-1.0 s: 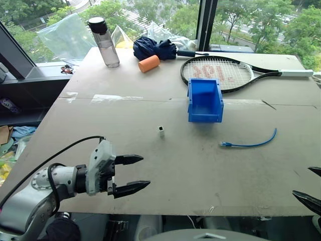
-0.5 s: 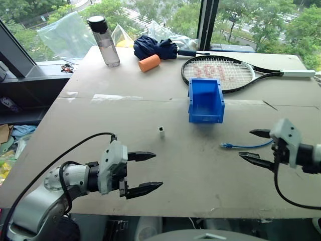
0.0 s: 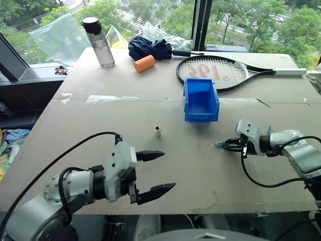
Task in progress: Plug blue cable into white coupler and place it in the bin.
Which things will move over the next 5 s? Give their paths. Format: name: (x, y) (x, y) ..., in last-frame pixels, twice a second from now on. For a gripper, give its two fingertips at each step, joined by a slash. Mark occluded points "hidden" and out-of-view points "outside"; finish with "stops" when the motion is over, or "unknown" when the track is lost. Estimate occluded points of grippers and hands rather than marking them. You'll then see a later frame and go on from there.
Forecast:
blue cable: (247, 144) (224, 143) (230, 143) (225, 141) (226, 134) (236, 118) (240, 111) (237, 111) (237, 110) (245, 110) (251, 114)
left gripper: (165, 154)/(176, 184) (163, 141)/(174, 163) (185, 136)/(191, 157) (198, 138)/(202, 151) (202, 143)/(203, 145) (206, 136)/(207, 137) (207, 132)/(208, 134) (206, 129)/(207, 131) (199, 128)/(201, 131) (167, 124)/(176, 135) (160, 122)/(169, 135)
right gripper: (224, 142)/(223, 147) (200, 140)/(199, 144) (223, 148)/(217, 165) (239, 158)/(225, 173) (230, 148)/(217, 159) (216, 125)/(212, 130) (210, 117)/(209, 119) (209, 118)/(207, 120) (210, 118)/(208, 120) (217, 118)/(216, 120) (220, 122)/(219, 124)

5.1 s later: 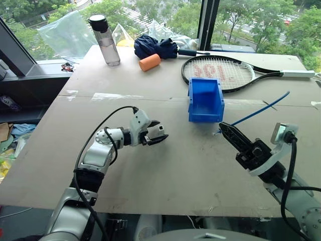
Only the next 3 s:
blue cable: (252, 115) (244, 111) (205, 110) (201, 110) (212, 87) (224, 63) (217, 70)
white coupler: (162, 131) (168, 134) (191, 147) (191, 147) (198, 124) (206, 101) (205, 102)
left gripper: (160, 122)/(169, 135) (170, 133)/(173, 139) (192, 144)/(194, 154) (192, 144)/(194, 154) (183, 133)/(189, 146) (175, 123)/(185, 138) (171, 116)/(184, 132)
right gripper: (221, 123)/(219, 125) (214, 124)/(212, 126) (192, 135)/(189, 138) (190, 137)/(187, 140) (198, 113)/(196, 116) (206, 88)/(205, 91) (206, 82)/(206, 84)

